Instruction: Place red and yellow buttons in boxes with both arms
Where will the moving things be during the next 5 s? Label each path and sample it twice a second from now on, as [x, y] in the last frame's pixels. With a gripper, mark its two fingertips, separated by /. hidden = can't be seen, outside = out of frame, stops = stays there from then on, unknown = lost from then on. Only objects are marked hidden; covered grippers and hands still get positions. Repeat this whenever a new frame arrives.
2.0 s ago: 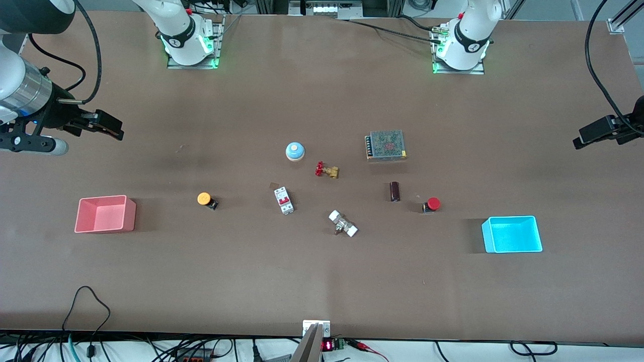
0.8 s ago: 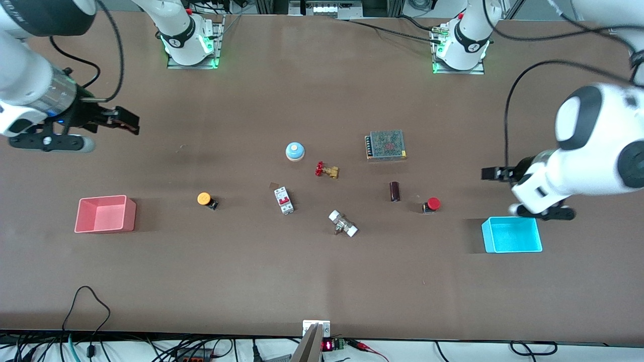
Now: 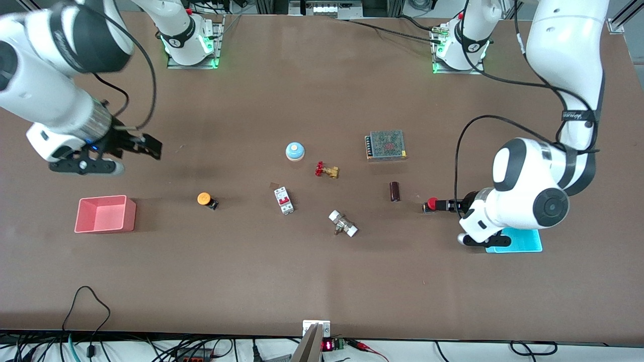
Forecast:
yellow push button: [207, 201] [207, 201] [207, 201] [207, 201] [207, 201] [207, 201] [207, 201] [208, 201] [209, 200] [209, 200] [193, 197]
red push button: [431, 205] [431, 205] [431, 205] [431, 205] [431, 205] [431, 205] [432, 206] [452, 214] [495, 225] [510, 231] [519, 237]
robot's left gripper: [437, 205]/[466, 206] [425, 210]/[452, 210] [419, 208]/[445, 207] [418, 206]/[444, 203] [415, 203]/[440, 201] [418, 201]/[436, 200] [422, 202]/[434, 201] [444, 214]/[456, 212] [483, 224]/[495, 221] [500, 229]/[512, 227] [510, 234]/[522, 233]
robot's right gripper: [122, 155]/[157, 156] [162, 190]/[192, 194] [186, 200]/[214, 204] [189, 204]/[216, 207] [190, 205]/[216, 211] [196, 203]/[221, 209] [196, 203]/[220, 209] [201, 204]/[218, 208] [204, 205]/[215, 208] [203, 206]/[214, 208] [189, 204]/[201, 205]

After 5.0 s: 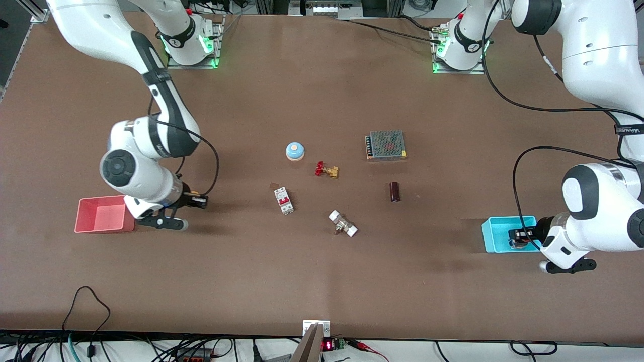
yellow push button: [196, 197] [135, 188] [96, 189] hidden hidden hidden hidden hidden hidden hidden hidden
robot's left gripper: [510, 234]/[522, 233] [509, 232]/[521, 232] [507, 231]/[519, 230] [505, 229]/[516, 228] [502, 228]/[514, 227] [498, 229]/[520, 227] [506, 237]/[534, 234] [530, 230]/[563, 228] [530, 202]/[567, 199] [564, 183]/[602, 179] [574, 167]/[610, 161]
robot's right gripper: [191, 204]/[202, 206] [129, 200]/[143, 199] [87, 202]/[101, 199] [87, 214]/[100, 211] [89, 214]/[102, 212] [102, 213]/[114, 210] [103, 214]/[115, 211] [103, 214]/[114, 212] [104, 215]/[115, 212] [101, 215]/[117, 212] [90, 218]/[118, 212]

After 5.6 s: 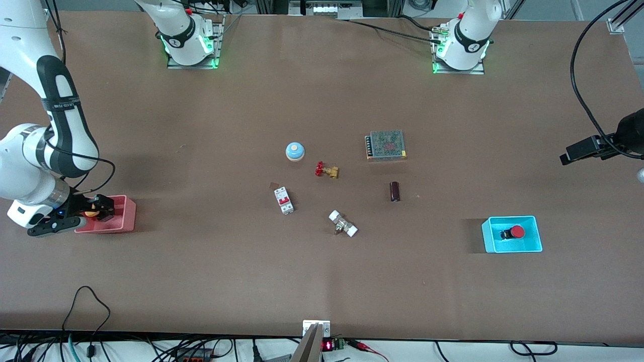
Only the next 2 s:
robot's left gripper: [562, 161]/[598, 157] [566, 161]/[602, 157] [569, 158]/[606, 153] [562, 153]/[601, 152] [559, 149]/[598, 148]
robot's right gripper: [84, 219]/[113, 212] [60, 200]/[93, 192] [50, 146]/[90, 142] [59, 143]/[99, 141] [63, 140]/[103, 139]

